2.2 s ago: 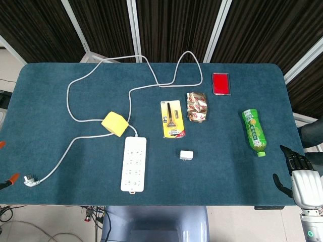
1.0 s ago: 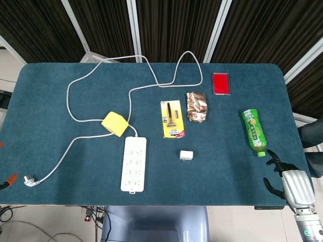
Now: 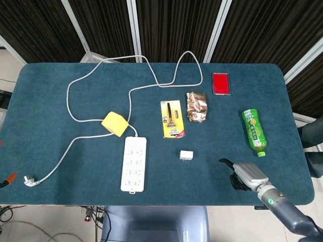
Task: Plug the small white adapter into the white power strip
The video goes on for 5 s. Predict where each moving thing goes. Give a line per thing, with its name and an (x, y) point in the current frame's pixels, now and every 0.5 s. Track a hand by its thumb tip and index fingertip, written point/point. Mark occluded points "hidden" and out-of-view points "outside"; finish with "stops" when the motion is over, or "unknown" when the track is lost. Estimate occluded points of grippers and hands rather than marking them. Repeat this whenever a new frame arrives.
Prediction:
small white adapter: (186, 155) (186, 155) (186, 155) (186, 155) (183, 155) (180, 154) (176, 153) stops
right robot hand: (231, 176)/(220, 160) (215, 172)/(205, 158) (209, 170)/(199, 156) (204, 170)/(195, 156) (200, 169)/(190, 155) (194, 167)/(183, 153) (190, 163)/(179, 144) (190, 164)/(184, 138) (185, 166)/(182, 140) (179, 163)/(177, 144) (177, 160)/(177, 145)

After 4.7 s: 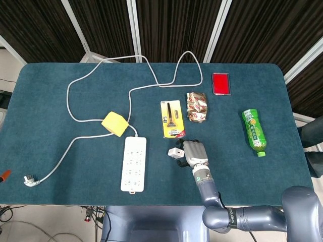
small white adapter: (176, 153) (176, 153) (176, 153) (175, 153) (171, 150) (166, 150) (158, 149) (153, 148) hidden hidden hidden
right robot hand: (178, 161)/(177, 144) (177, 159)/(177, 146) (176, 158)/(177, 147) (174, 157)/(176, 147) (171, 154)/(172, 144) (167, 155)/(166, 144) (160, 154)/(158, 144) (153, 154)/(151, 143) (145, 155)/(142, 144) (143, 155)/(140, 144) (142, 155)/(140, 145)

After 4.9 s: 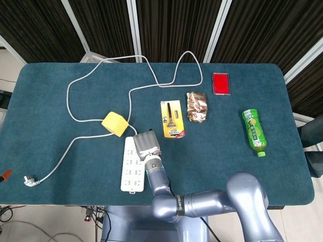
right robot hand: (142, 155)/(140, 145) (142, 156)/(140, 145) (143, 156)/(141, 145) (143, 156)/(141, 146) (143, 157)/(141, 146) (141, 158)/(139, 148) (138, 160)/(136, 150) (137, 160)/(134, 150) (136, 161)/(132, 151) (135, 161)/(132, 151) (136, 162)/(130, 149)

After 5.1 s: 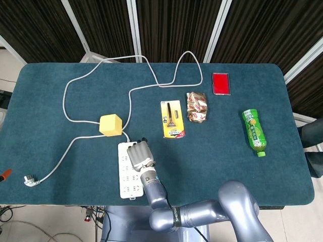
right robot hand: (136, 162)/(130, 149) (137, 162)/(130, 145) (150, 159)/(142, 139) (155, 163)/(144, 144) (153, 168)/(141, 151) (148, 169)/(136, 153) (146, 170)/(133, 155) stops

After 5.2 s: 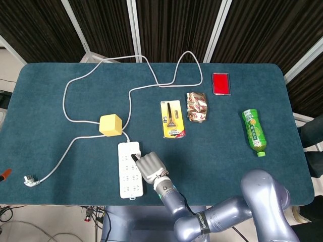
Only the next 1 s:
right robot hand: (144, 170)/(132, 155) (144, 170)/(132, 155) (140, 161)/(131, 138)

